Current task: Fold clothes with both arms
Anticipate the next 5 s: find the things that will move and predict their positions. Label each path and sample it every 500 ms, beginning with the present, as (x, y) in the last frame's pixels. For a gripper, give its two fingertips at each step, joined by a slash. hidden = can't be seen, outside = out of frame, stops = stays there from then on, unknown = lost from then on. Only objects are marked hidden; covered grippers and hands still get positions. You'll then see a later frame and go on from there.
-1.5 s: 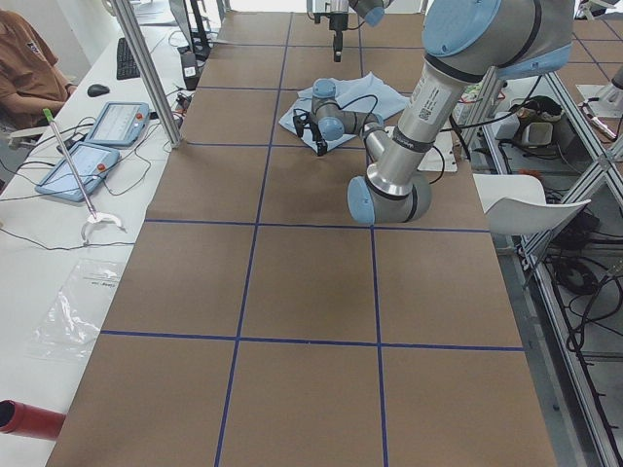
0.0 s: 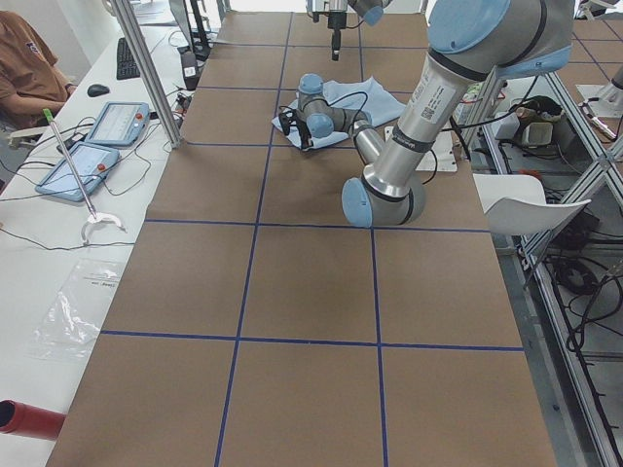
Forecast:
light blue shirt: (338, 113) (321, 123) (304, 132) (295, 137) stops
robot's left gripper: (302, 149)/(302, 149) (261, 155)/(261, 155) (229, 154)/(229, 154) (222, 152)/(222, 151) (214, 159)/(216, 141) (237, 164)/(239, 143) (264, 155)/(265, 133) (271, 156)/(272, 134) (275, 157)/(276, 136) (277, 157)/(278, 136) (280, 155)/(281, 134)
robot's right gripper: (336, 61)/(334, 60) (332, 63)/(331, 62) (330, 64)/(330, 63) (329, 65)/(328, 64) (326, 74)/(325, 72) (323, 99)/(322, 91) (323, 126)/(320, 114) (326, 132)/(323, 119) (329, 133)/(325, 119) (327, 131)/(323, 117) (323, 125)/(318, 111)

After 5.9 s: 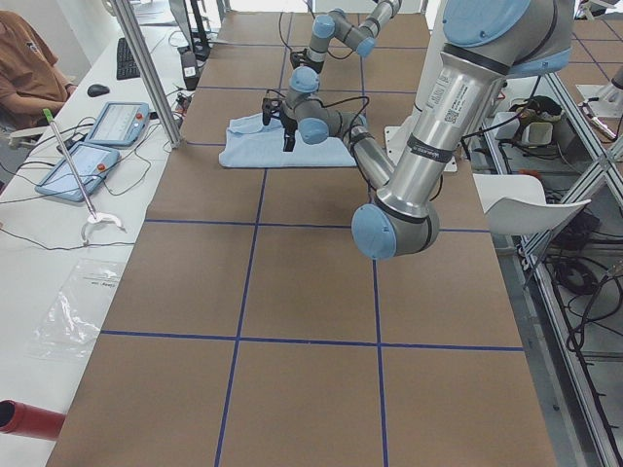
robot's left gripper: (285, 151)/(286, 129) (285, 152)/(285, 131) (285, 154)/(286, 132) (286, 155)/(286, 134) (285, 153)/(286, 132) (286, 151)/(286, 130) (299, 147)/(298, 125) (337, 149)/(330, 130) (357, 161)/(348, 144) (360, 165)/(352, 149) (362, 167)/(355, 152)
robot's right gripper: (309, 98)/(304, 85) (296, 110)/(291, 96) (287, 121)/(282, 107) (287, 123)/(281, 108) (278, 109)/(273, 94) (271, 94)/(267, 80) (284, 87)/(281, 76) (310, 85)/(309, 76) (320, 87)/(320, 79) stops

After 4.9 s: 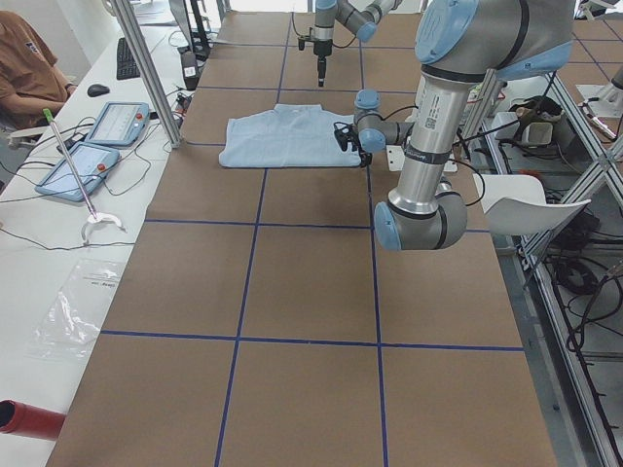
robot's left gripper: (362, 167)/(355, 152) (361, 168)/(353, 153) (359, 167)/(353, 155) (357, 163)/(354, 158) (355, 156)/(355, 156) (354, 152)/(354, 151) stops
robot's right gripper: (321, 87)/(321, 79) (321, 87)/(321, 79) (321, 87)/(321, 79) (321, 87)/(321, 79) (321, 87)/(321, 80) (328, 99)/(333, 91) (343, 114)/(352, 105) (350, 122)/(359, 111) stops

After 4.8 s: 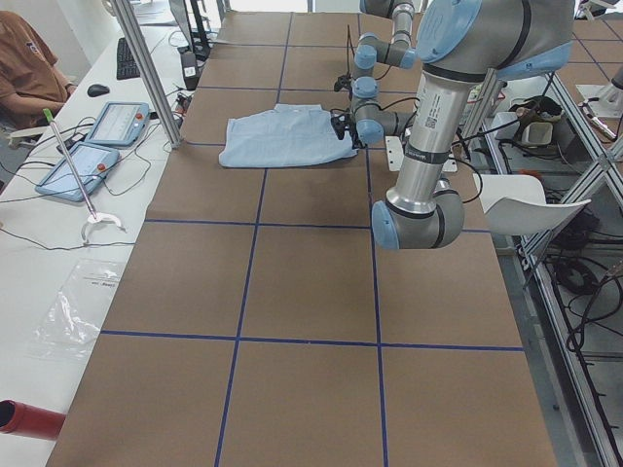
light blue shirt: (291, 138) (291, 138) (291, 138) (291, 138) (300, 138) (309, 137) (318, 136) (314, 137) (310, 136) (308, 135) (305, 134)
robot's left gripper: (355, 148)/(354, 148) (354, 148)/(354, 148) (354, 148)/(354, 148) (353, 147)/(353, 147) (356, 144)/(356, 144) (370, 137)/(370, 137) (384, 128)/(384, 128) (363, 126)/(363, 126) (325, 125)/(325, 125) (301, 130)/(301, 130) (283, 134)/(283, 134)
robot's right gripper: (349, 126)/(358, 115) (349, 127)/(358, 116) (352, 124)/(353, 122) (350, 123)/(350, 123) (353, 118)/(354, 118) (373, 108)/(373, 108) (381, 100)/(381, 100) (351, 97)/(351, 97) (319, 94)/(319, 94) (297, 97)/(297, 97) (281, 103)/(281, 103)

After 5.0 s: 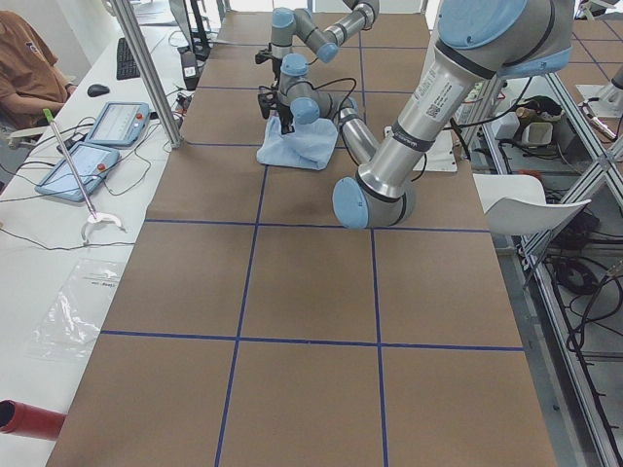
robot's left gripper: (282, 135)/(282, 134) (268, 140)/(268, 140) (264, 142)/(264, 142) (264, 146)/(261, 134) (255, 152)/(250, 133) (241, 169)/(239, 150) (238, 176)/(236, 156) (238, 175)/(236, 155) (239, 172)/(236, 152) (239, 170)/(237, 149) (242, 190)/(245, 168)
robot's right gripper: (281, 103)/(281, 103) (275, 106)/(276, 106) (275, 108)/(275, 107) (270, 109)/(277, 104) (269, 112)/(279, 104) (280, 129)/(285, 119) (283, 139)/(285, 126) (276, 143)/(279, 129) (255, 136)/(258, 123) (240, 116)/(243, 104) (245, 78)/(247, 67)

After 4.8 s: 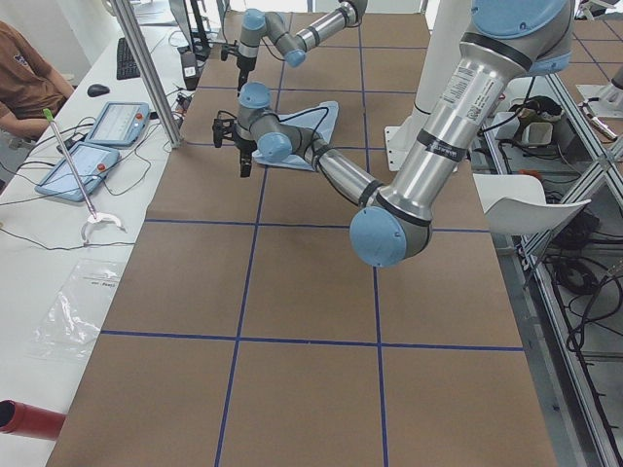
robot's left gripper: (243, 176)/(243, 154) (232, 215)/(240, 192) (210, 280)/(228, 254) (223, 308)/(239, 278) (242, 335)/(254, 302) (259, 350)/(270, 316) (263, 347)/(274, 313) (262, 344)/(273, 310) (262, 343)/(272, 309) (265, 338)/(273, 304) (266, 336)/(273, 301)
robot's right gripper: (240, 98)/(243, 87) (255, 60)/(254, 49) (279, 29)/(277, 20) (295, 21)/(293, 12) (297, 15)/(297, 5) (307, 8)/(309, 1) stops

